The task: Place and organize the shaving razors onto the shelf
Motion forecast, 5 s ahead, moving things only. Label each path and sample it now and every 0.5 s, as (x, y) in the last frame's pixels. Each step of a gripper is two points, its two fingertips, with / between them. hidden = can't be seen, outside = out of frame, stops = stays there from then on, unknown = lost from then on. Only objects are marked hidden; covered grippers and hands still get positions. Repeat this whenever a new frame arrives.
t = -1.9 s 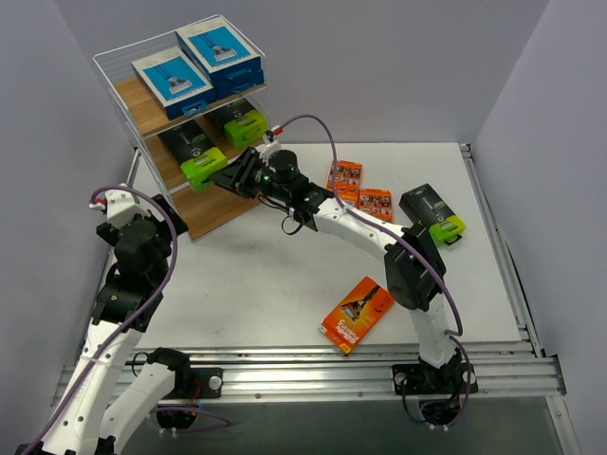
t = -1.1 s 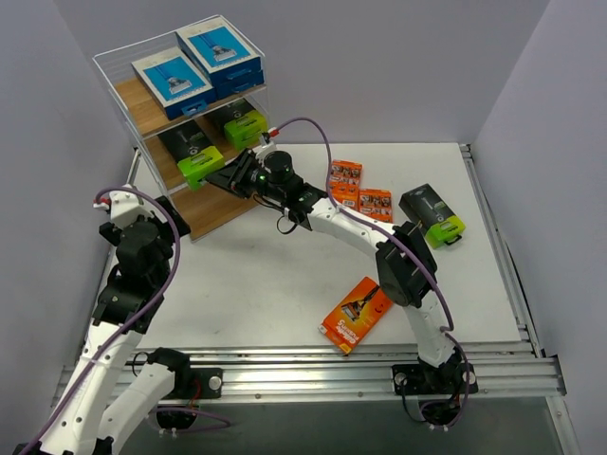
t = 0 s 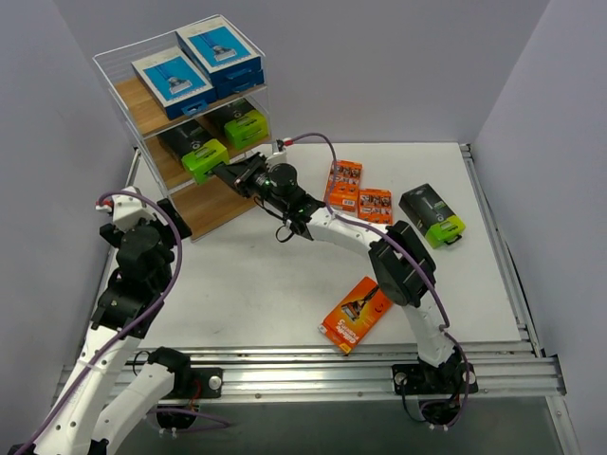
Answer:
robot's left gripper: (137, 225)/(172, 210) (139, 225)/(175, 211) (141, 225)/(177, 211) (157, 219)/(190, 205) (174, 193)/(199, 183) (200, 175)/(200, 175) (203, 171)/(203, 171) (200, 170)/(200, 170) (197, 169)/(197, 169) (181, 168)/(190, 164) (165, 174)/(184, 165)
robot's right gripper: (215, 168)/(216, 170) (226, 164)/(227, 165) (230, 164)/(231, 165) (231, 164)/(232, 165) (235, 161)/(235, 163) (235, 160)/(236, 162) (235, 161)/(235, 162) (234, 161)/(235, 163) (231, 164)/(231, 166) (227, 164)/(227, 165) (224, 165)/(224, 166)

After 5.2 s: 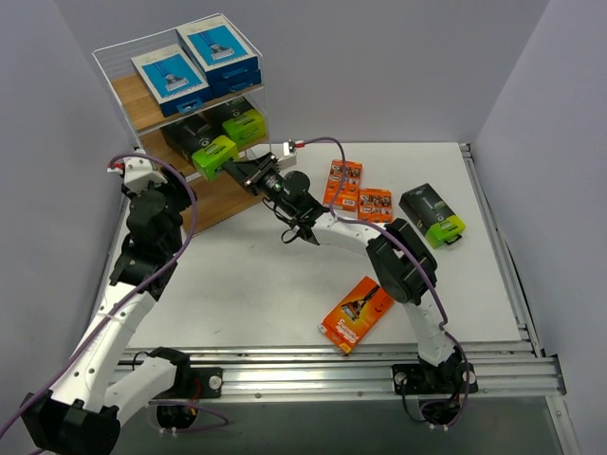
robot's left gripper: (158, 182)/(180, 173) (139, 218)/(164, 207) (136, 223)/(162, 211) (136, 224)/(163, 211) (137, 224)/(165, 212) (138, 225)/(165, 213) (138, 225)/(166, 213) (140, 224)/(168, 213) stops
robot's right gripper: (222, 166)/(223, 167) (214, 163)/(215, 164) (212, 163)/(213, 164) (211, 164)/(214, 167) (204, 160)/(207, 163) (200, 161)/(203, 164) (200, 162)/(201, 163) (203, 165)/(205, 166) (206, 165)/(208, 165) (215, 156)/(217, 157) (215, 154)/(216, 155)

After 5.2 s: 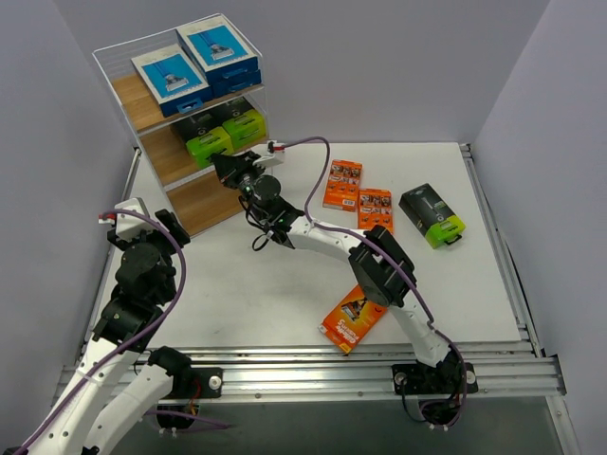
robot's left gripper: (143, 224)/(171, 213) (143, 224)/(171, 213) (143, 224)/(171, 213) (143, 224)/(171, 213) (144, 224)/(173, 213) (167, 222)/(206, 218) (178, 229)/(214, 230) stops
robot's right gripper: (214, 154)/(215, 154) (213, 152)/(215, 153) (215, 154)/(221, 157) (216, 154)/(230, 160) (244, 173)/(260, 179) (348, 177)/(369, 190) (425, 218)/(431, 232) (459, 237)/(461, 247) (455, 251)/(456, 258) (459, 242)/(462, 250) (459, 241)/(462, 249)

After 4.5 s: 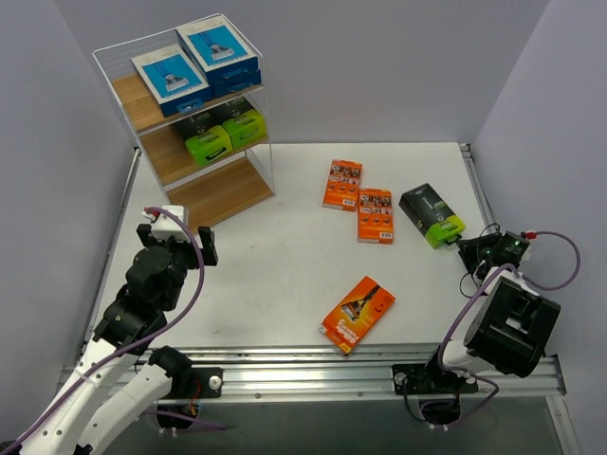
black and green razor box: (432, 216) (432, 216) (432, 216) (428, 212) (421, 201) (413, 197) (393, 207) (326, 221) (283, 231) (287, 237) (293, 246)
robot's left gripper: (175, 230)/(212, 232) (177, 230)/(214, 233) (180, 230)/(217, 234) (181, 230)/(217, 234) (181, 230)/(217, 234) (183, 231)/(219, 234) (183, 230)/(219, 230) (165, 236)/(201, 231) (159, 254)/(196, 247) (174, 254)/(209, 247) (221, 272)/(242, 257)
robot's right gripper: (459, 243)/(461, 251) (459, 241)/(462, 249) (460, 239)/(462, 246) (451, 234)/(453, 240) (444, 225)/(445, 227) (428, 183)/(429, 185) (385, 171)/(386, 173) (295, 187)/(296, 189) (273, 210)/(275, 212) (301, 226)/(303, 227) (322, 249)/(324, 251)

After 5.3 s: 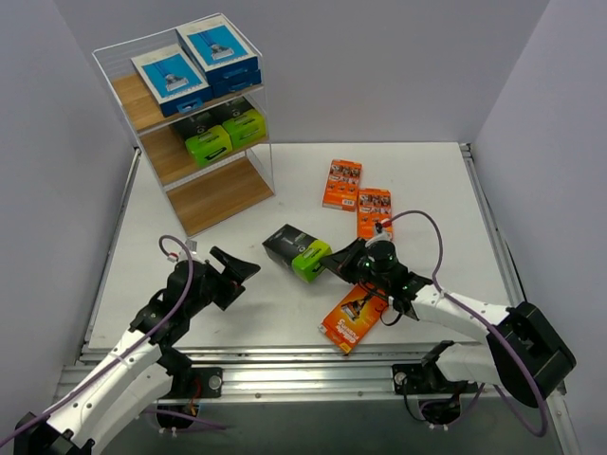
black and green razor box: (297, 253) (277, 256) (258, 260) (255, 265) (252, 273) (250, 276) (245, 277) (244, 276) (242, 275) (232, 259) (215, 252)
robot's left gripper: (244, 287)/(257, 266) (252, 284)/(263, 263) (249, 292)/(261, 272) (244, 292)/(257, 272) (231, 284)/(241, 263) (232, 296)/(244, 274) (230, 297)/(242, 274) (230, 287)/(235, 275) (225, 288)/(232, 276) (215, 272)/(221, 260) (195, 261)/(200, 247)
robot's right gripper: (320, 260)/(321, 262) (289, 279)/(290, 281) (273, 274)/(274, 276) (263, 286)/(265, 287) (259, 297)/(260, 299) (257, 302)/(258, 303) (246, 312)/(247, 313) (249, 317)/(250, 318) (250, 315)/(257, 324) (235, 293)/(246, 309) (221, 269)/(234, 286)

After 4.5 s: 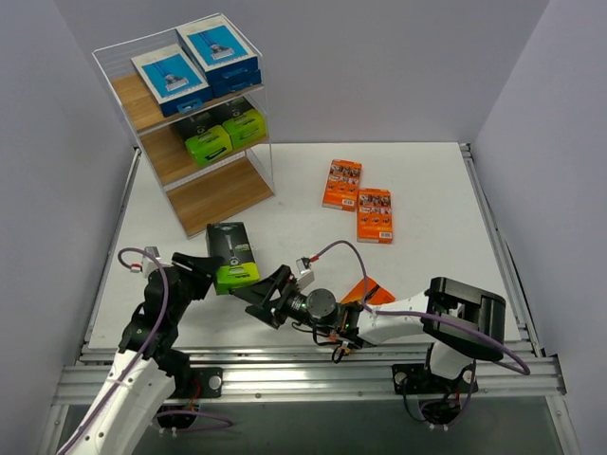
black and green razor box: (231, 258) (214, 252) (205, 250) (199, 249) (197, 248) (197, 244) (199, 239) (197, 238) (206, 243) (240, 238) (276, 205)
robot's left gripper: (214, 270)/(220, 257) (195, 262)/(200, 248) (190, 266)/(195, 252) (184, 265)/(189, 251) (183, 264)/(188, 250) (183, 261)/(187, 247) (185, 257)/(188, 244) (185, 257)/(187, 245) (161, 268)/(172, 247) (136, 258)/(158, 238) (121, 245)/(152, 226)
robot's right gripper: (235, 292)/(246, 308) (220, 268)/(232, 285) (211, 265)/(224, 283) (207, 265)/(218, 284) (207, 266)/(217, 284) (204, 262)/(211, 275) (207, 258)/(214, 268) (207, 257)/(214, 266) (223, 251)/(230, 259) (261, 244)/(267, 253) (294, 211)/(300, 221)

